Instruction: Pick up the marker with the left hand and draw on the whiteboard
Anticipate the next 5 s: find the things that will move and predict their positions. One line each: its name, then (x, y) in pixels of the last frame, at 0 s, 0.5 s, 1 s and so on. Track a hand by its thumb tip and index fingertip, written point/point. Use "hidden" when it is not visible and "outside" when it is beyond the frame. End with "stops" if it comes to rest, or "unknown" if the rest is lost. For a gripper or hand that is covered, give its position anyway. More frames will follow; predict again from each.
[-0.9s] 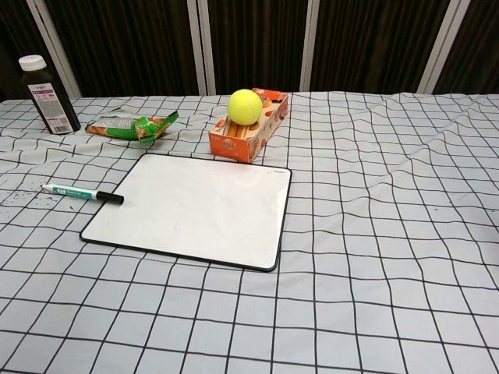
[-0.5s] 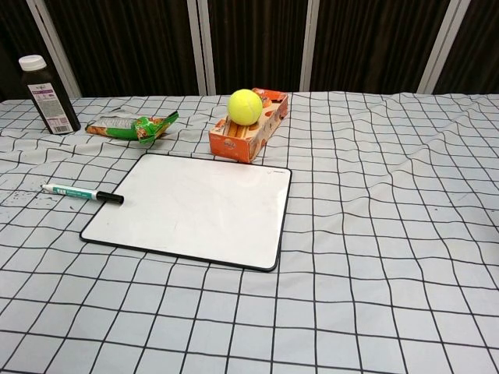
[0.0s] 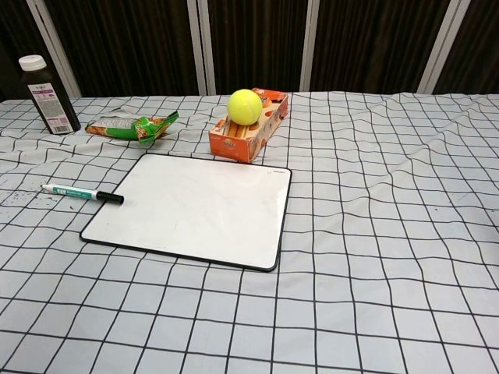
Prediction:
green and white marker with black cap: (83, 193) (83, 193) (83, 193) (83, 193) (85, 192) (111, 153) (156, 134) (207, 135) (233, 145) (235, 155) (232, 167)
robot hand with orange thumb: outside outside (35, 191)/(45, 168) (80, 198)/(87, 179) (89, 199)/(90, 185) (113, 162)/(110, 146) (160, 142)/(154, 127) (214, 142)/(206, 127) (240, 151)/(231, 138) (242, 160)/(235, 148) (239, 173)/(231, 159)

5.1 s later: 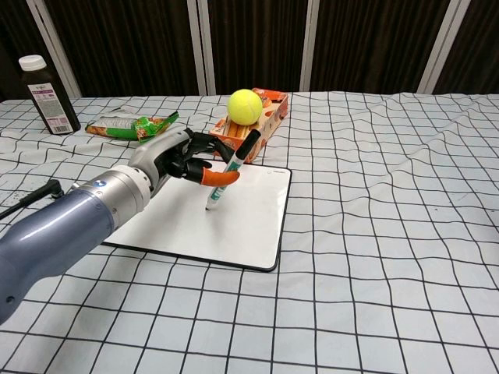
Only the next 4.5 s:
green and white marker with black cap: (232, 169) (214, 145) (221, 144) (231, 148) (231, 152) (203, 155) (165, 119) (122, 130) (92, 187) (86, 199)
robot hand with orange thumb: (238, 175)/(230, 161) (221, 151)/(212, 138) (227, 150)/(219, 137) (237, 154)/(229, 141) (235, 158)/(229, 145) (208, 161)/(203, 148) (171, 124)/(165, 111) (119, 141)/(117, 125) (82, 190)/(91, 164) (34, 193)/(44, 122)

